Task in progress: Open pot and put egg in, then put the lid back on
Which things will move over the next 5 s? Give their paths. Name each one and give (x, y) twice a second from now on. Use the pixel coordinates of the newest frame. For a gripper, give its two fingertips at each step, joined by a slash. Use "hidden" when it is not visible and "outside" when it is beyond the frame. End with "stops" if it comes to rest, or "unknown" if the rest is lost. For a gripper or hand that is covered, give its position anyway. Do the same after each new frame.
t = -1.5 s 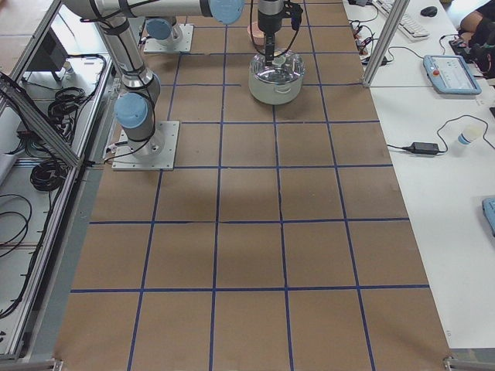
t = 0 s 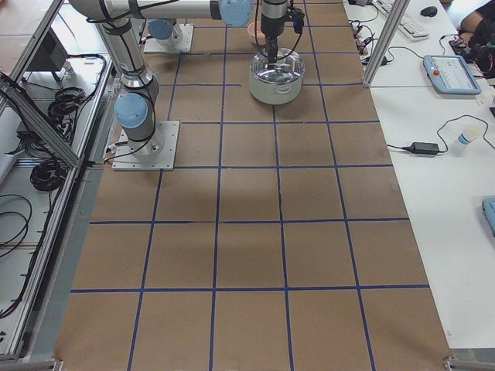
glass pot lid: (277, 65) (277, 65) (277, 65) (277, 65) (277, 63) (277, 56) (278, 50) (274, 54) (270, 62) stops
robot's left gripper: outside/(261, 7) (260, 3)/(261, 12) (261, 10)/(262, 19) (263, 16)/(262, 25) (261, 22)/(259, 31) (261, 23)/(259, 33) (262, 24)/(259, 34) (261, 28)/(257, 37) stops
robot's right gripper: (270, 52)/(272, 68) (283, 45)/(287, 60) (282, 48)/(285, 60) (279, 51)/(282, 63) (278, 53)/(281, 64) (279, 56)/(280, 63) (281, 40)/(282, 47) (273, 47)/(273, 55) stops

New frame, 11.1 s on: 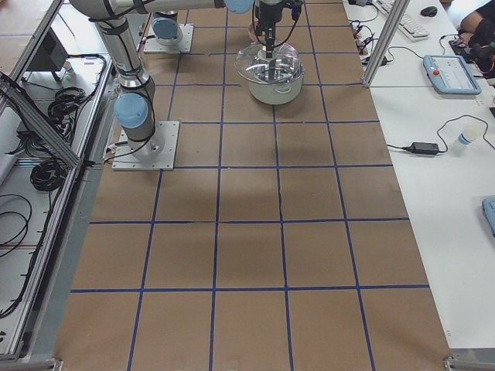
robot's left gripper: (262, 34)/(259, 42) (261, 36)/(259, 42) (261, 37)/(259, 41) (262, 35)/(260, 40) (265, 27)/(263, 32) (272, 20)/(271, 25) (279, 24)/(279, 29) (280, 37)/(280, 42) (281, 48)/(281, 54) (281, 55)/(281, 61) (278, 58)/(277, 65)

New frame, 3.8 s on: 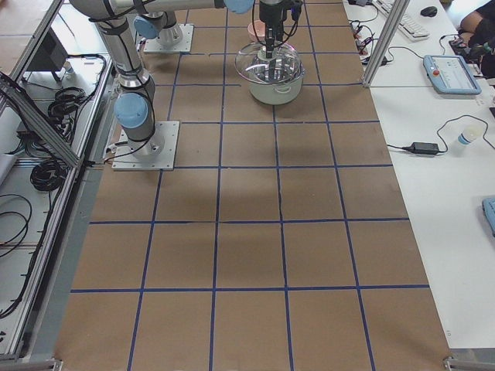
glass pot lid: (268, 63) (268, 63) (268, 63) (268, 63) (268, 63) (268, 63) (272, 59) (277, 53) (279, 55) (281, 58) (282, 60)
robot's left gripper: (281, 44)/(281, 50) (281, 53)/(281, 60) (279, 58)/(278, 64) (277, 59)/(277, 66) (277, 58)/(276, 67) (280, 48)/(279, 61) (280, 31)/(282, 42) (268, 6)/(270, 15) outside outside outside
robot's right gripper: (269, 50)/(269, 57) (269, 50)/(269, 58) (269, 50)/(269, 57) (269, 50)/(269, 58) (269, 50)/(269, 58) (269, 49)/(269, 57) (270, 49)/(270, 57) (279, 43)/(279, 50) (282, 43)/(283, 50) (283, 46)/(284, 53) (283, 51)/(284, 57)

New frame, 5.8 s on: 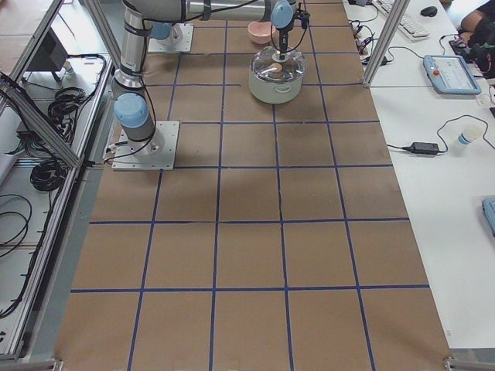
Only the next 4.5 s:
robot's right gripper: (282, 54)/(282, 60) (281, 54)/(281, 60) (280, 54)/(280, 60) (279, 55)/(280, 61) (279, 55)/(279, 61) (278, 55)/(279, 61) (278, 56)/(279, 62) (279, 50)/(280, 59) (271, 42)/(272, 54) (266, 46)/(267, 60)

